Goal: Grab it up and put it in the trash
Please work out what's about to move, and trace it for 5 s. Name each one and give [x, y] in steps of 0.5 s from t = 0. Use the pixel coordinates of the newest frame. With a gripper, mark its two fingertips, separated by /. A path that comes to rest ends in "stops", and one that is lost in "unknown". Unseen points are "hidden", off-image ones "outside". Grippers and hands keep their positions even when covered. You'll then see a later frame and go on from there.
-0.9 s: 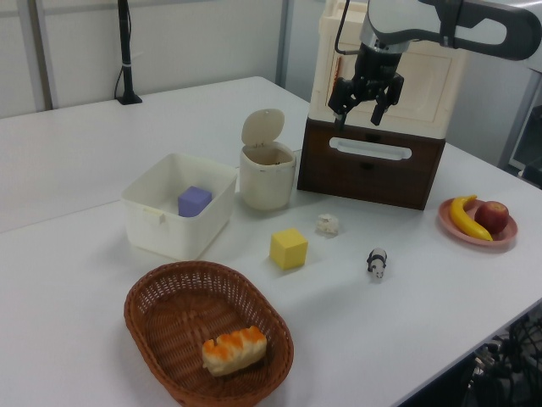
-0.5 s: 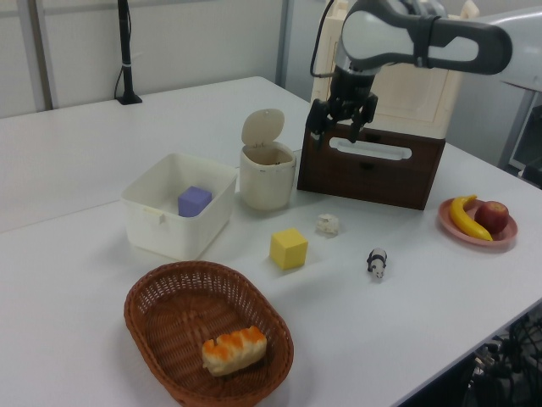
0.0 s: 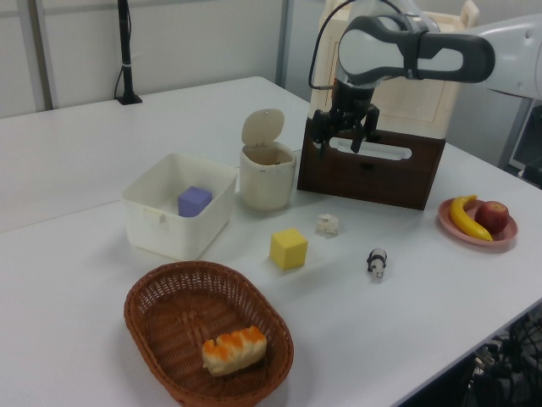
white crumpled paper ball: [328, 225] [328, 225] [328, 225] [328, 225] [335, 225] [324, 200] [309, 150] [277, 136] [269, 141] hidden hidden
gripper: [353, 152]/[319, 157] [359, 176]/[325, 183] [355, 197]/[322, 205] [349, 210]/[318, 218] [343, 220]/[328, 225] [331, 206]/[328, 207] [311, 138]/[307, 139] [279, 131]/[276, 132] [273, 135]/[270, 136] [290, 132]/[262, 139] [320, 131]/[288, 140]

